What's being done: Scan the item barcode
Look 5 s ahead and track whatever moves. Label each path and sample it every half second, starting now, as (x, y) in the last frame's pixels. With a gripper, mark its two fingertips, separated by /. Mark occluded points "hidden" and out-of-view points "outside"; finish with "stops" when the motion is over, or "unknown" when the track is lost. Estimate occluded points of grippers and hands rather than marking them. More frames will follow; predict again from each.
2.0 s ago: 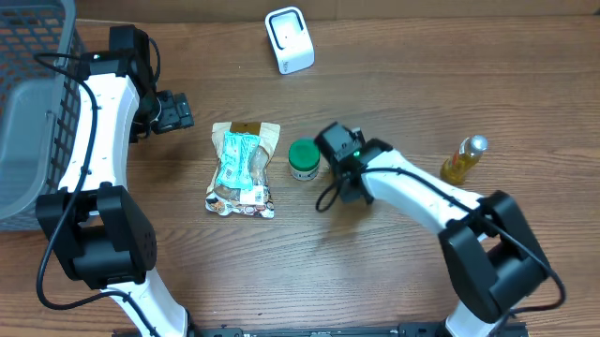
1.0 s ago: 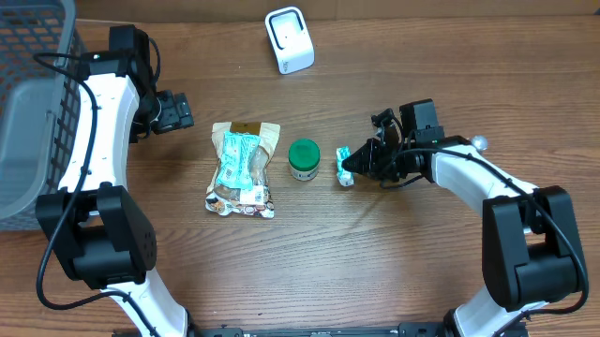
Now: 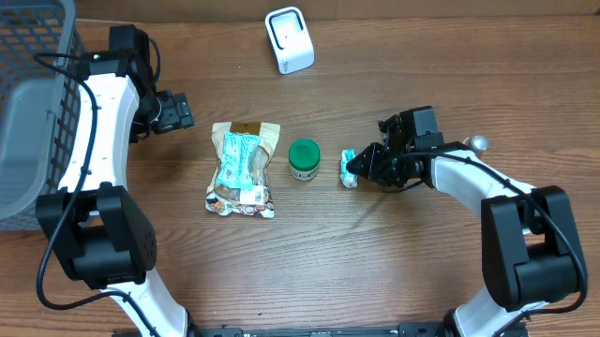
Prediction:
robot's right gripper: (350, 168)/(358, 171) (354, 160)/(368, 166) (364, 143)/(386, 147) (336, 163)/(380, 162) (341, 170)/(374, 169) (340, 168)/(372, 168) (354, 174)/(359, 174) (345, 164)/(367, 164) (340, 155)/(369, 154) (343, 149)/(368, 149) (350, 135)/(380, 134)

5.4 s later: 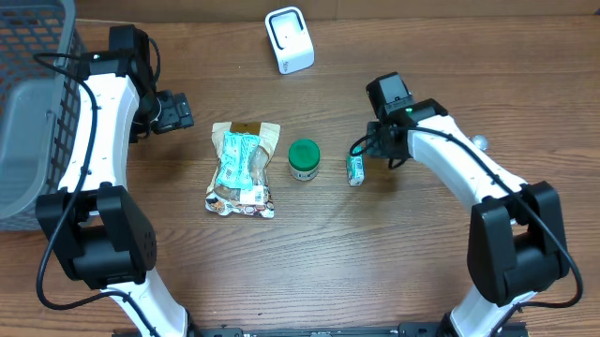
small teal tissue pack: (355, 168) (355, 168) (355, 168) (355, 168) (355, 168) (355, 168) (353, 167) (344, 167) (335, 167) stops
robot's right gripper: (385, 150)/(390, 150) (374, 164)/(377, 164) (369, 164)/(371, 165) (368, 162)/(369, 162) (369, 160)/(369, 160) (370, 163)/(370, 163) (362, 170)/(363, 170) (356, 168)/(357, 168) (351, 167)/(357, 168) (346, 162)/(356, 163) (344, 164)/(354, 165)

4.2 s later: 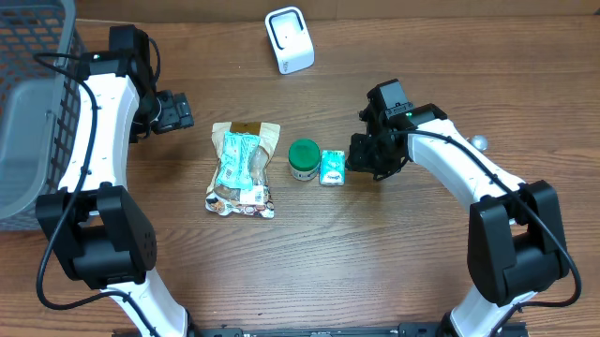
small teal tissue pack: (332, 168) (332, 168) (332, 168) (332, 168) (332, 168) (332, 168) (332, 168) (332, 168) (330, 168) (330, 168) (348, 161)
robot's right gripper: (349, 166)/(358, 167) (345, 161)/(355, 162) (341, 162)/(351, 163) (339, 166)/(348, 167) (339, 167)/(348, 168) (338, 165)/(347, 166) (338, 165)/(347, 165) (336, 166)/(343, 167) (335, 170)/(343, 170) (335, 170)/(343, 171) (352, 162)/(352, 162)

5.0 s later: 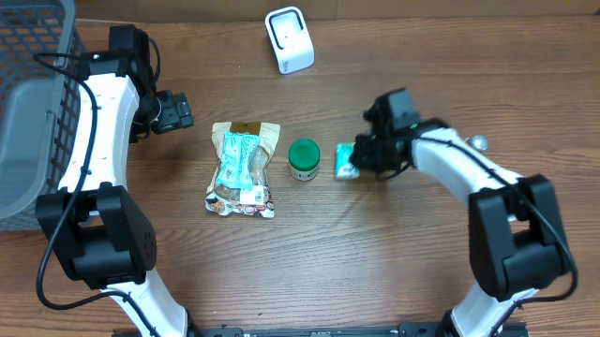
small teal tissue pack: (348, 161) (358, 51) (349, 2) hidden (282, 10) (307, 24) (333, 38) (376, 86) (401, 138) (404, 148) (411, 150)
robot's right gripper: (352, 162)/(352, 162) (367, 48)/(367, 48) outside (302, 1)/(302, 1) (296, 16)/(296, 16) (297, 19)/(297, 19) (315, 22)/(315, 22) (396, 98)/(396, 98) (405, 133)/(407, 133) (393, 129)/(407, 129) (380, 144)/(392, 145)

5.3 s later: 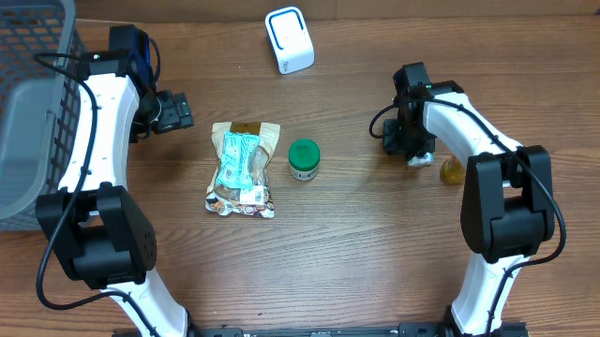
white jar with green lid: (304, 159) (304, 159) (304, 159) (304, 159) (306, 161) (316, 168) (321, 172) (330, 172) (341, 171) (346, 171) (347, 172)
robot's right gripper: (391, 151)/(404, 152) (340, 122)/(380, 118) (298, 130)/(343, 134) (286, 147)/(329, 156) (297, 154)/(328, 161) (308, 169)/(334, 167) (310, 166)/(353, 163) (314, 169)/(352, 167) (335, 164)/(372, 166) (332, 168)/(363, 163) (341, 169)/(367, 172)

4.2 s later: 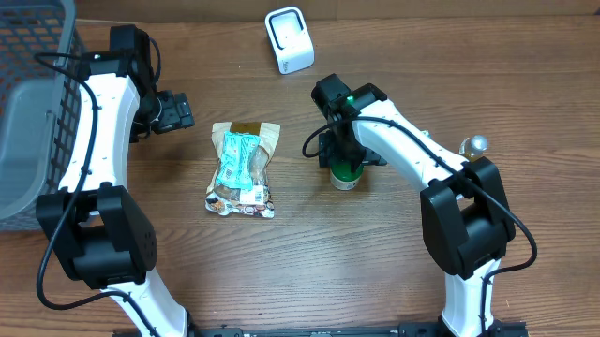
white jar with green lid: (345, 170) (347, 172) (348, 173) (350, 174) (350, 174) (350, 174) (350, 174) (350, 170) (343, 160) (331, 171) (323, 167)
robot's right gripper: (333, 163)/(372, 160) (334, 168)/(360, 165) (337, 168)/(374, 172) (334, 170)/(377, 175) (334, 176)/(375, 179) (335, 177)/(375, 180) (334, 177)/(371, 180) (342, 170)/(367, 173) (330, 159)/(353, 169) (317, 166)/(338, 182) (310, 159)/(328, 178)

